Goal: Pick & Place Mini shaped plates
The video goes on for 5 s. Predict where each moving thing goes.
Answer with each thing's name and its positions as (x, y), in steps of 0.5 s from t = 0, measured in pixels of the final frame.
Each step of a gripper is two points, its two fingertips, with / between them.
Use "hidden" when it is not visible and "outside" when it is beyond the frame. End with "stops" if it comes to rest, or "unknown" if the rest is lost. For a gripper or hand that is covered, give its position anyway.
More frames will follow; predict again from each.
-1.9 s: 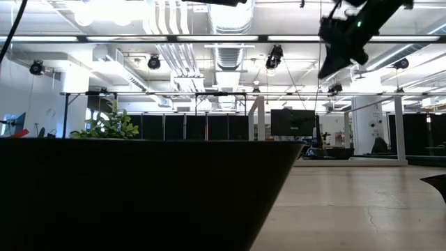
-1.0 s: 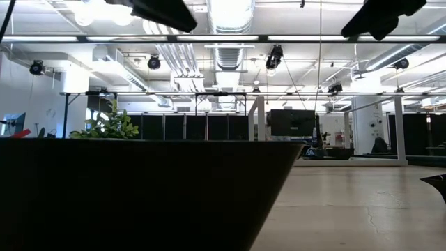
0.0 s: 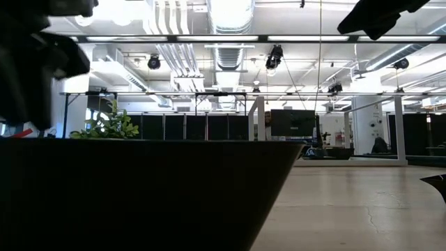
small black square plate: hidden hidden hidden hidden hidden (25, 102) (120, 32) (192, 3) (235, 2) (253, 2) (254, 4)
robot's left gripper: (48, 122)/(28, 119) outside outside outside outside outside (107, 28)/(107, 27) (174, 3)/(174, 3) (212, 7)/(212, 7) (232, 8)/(232, 8) (231, 11)/(231, 11)
robot's right gripper: (341, 31)/(341, 31) (340, 31)/(340, 31) (340, 31)/(340, 31) (340, 32)/(340, 32) (340, 32)/(340, 32) (340, 32)/(340, 32) (328, 31)/(328, 31) (315, 11)/(315, 11) (313, 9)/(313, 9) (301, 8)/(301, 8) (295, 0)/(295, 2)

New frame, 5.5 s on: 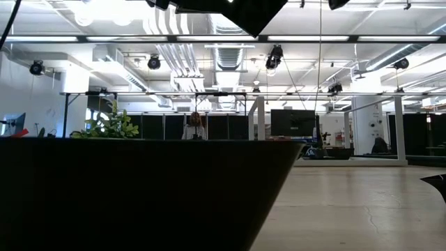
small black square plate: (254, 6) (252, 10) (251, 20) (249, 20) (252, 13) (254, 8) (257, 6) stops
robot's left gripper: (231, 11)/(231, 11) (231, 13)/(231, 13) (228, 20)/(228, 20) (227, 20)/(227, 20) (230, 13)/(230, 13) (232, 8)/(232, 8) (235, 2)/(235, 2) stops
robot's right gripper: outside outside/(274, 1) stops

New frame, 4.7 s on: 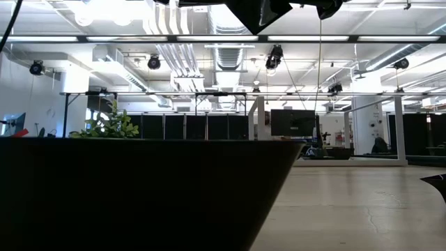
small black square plate: (259, 6) (259, 6) (260, 9) (268, 24) (287, 39) (306, 69) (324, 111) (315, 125) (315, 141) (313, 148) (312, 150)
robot's right gripper: outside outside outside (277, 12)/(277, 12) (296, 34)/(296, 34) (329, 61)/(329, 61) (339, 106)/(339, 106) (331, 119)/(331, 119) (325, 130)/(326, 130) (323, 139)/(323, 139) (322, 140)/(323, 140)

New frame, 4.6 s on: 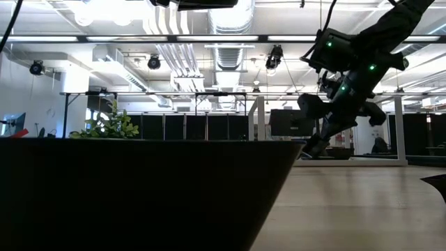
black wavy-edged mini dish: (129, 195) (129, 195) (129, 195) (129, 195) (129, 195) (129, 195) (129, 195) (129, 195) (129, 195) (128, 193) (120, 176)
robot's left gripper: (233, 6)/(237, 4) (233, 6)/(237, 4) (233, 6)/(237, 4) (233, 6)/(237, 4) (233, 6)/(237, 4) (220, 18)/(225, 17) (188, 61)/(188, 59) (179, 89)/(171, 84) (150, 152)/(132, 146) (141, 160)/(124, 153) (136, 169)/(121, 163)
robot's right gripper: (323, 138)/(323, 138) (322, 140)/(322, 140) (321, 141)/(323, 141) (319, 143)/(324, 144) (317, 132)/(319, 133) (311, 88)/(311, 88) (319, 49)/(319, 49) (330, 43)/(330, 43) (332, 40)/(332, 41) stops

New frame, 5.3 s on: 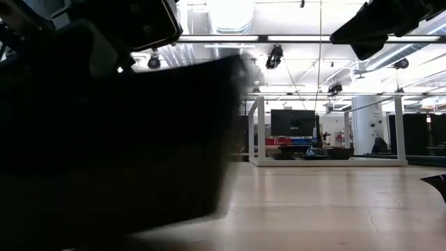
black wavy-edged mini dish: (105, 153) (226, 135) (278, 48) (273, 47) (269, 47) (270, 47) (274, 45) (277, 45) (280, 43) stops
robot's left gripper: (126, 170)/(125, 170) (186, 114)/(186, 114) (240, 44)/(240, 44) (234, 43)/(234, 43) (238, 43)/(238, 43) (240, 43)/(240, 43) (243, 39)/(243, 39) (245, 38)/(245, 38) (247, 38)/(250, 39) (250, 15)/(255, 16) (252, 1)/(257, 1)
robot's right gripper: (332, 41)/(332, 41) (332, 41)/(332, 41) (330, 31)/(330, 31) (328, 32)/(326, 34) (304, 17)/(303, 20) (298, 28)/(298, 30) (295, 35)/(296, 36) stops

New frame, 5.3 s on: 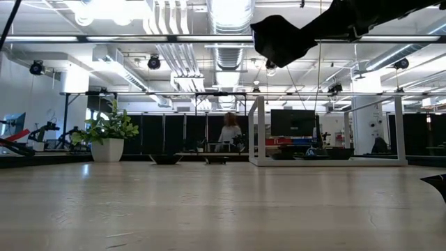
black wavy-edged mini dish: (281, 40) (294, 55) (307, 76) (321, 108) (326, 126) (328, 134) (329, 137) (334, 145) (339, 152) stops
robot's left gripper: outside outside outside outside outside outside outside outside outside outside (153, 28)/(152, 27)
robot's right gripper: (297, 37)/(297, 37) (303, 47)/(303, 47) (320, 68)/(320, 68) (338, 103)/(338, 103) (335, 120)/(335, 120) (338, 129)/(338, 129) (337, 126)/(337, 126) (335, 127)/(338, 127) (335, 121)/(339, 120) (322, 84)/(322, 84) (322, 70)/(322, 70)

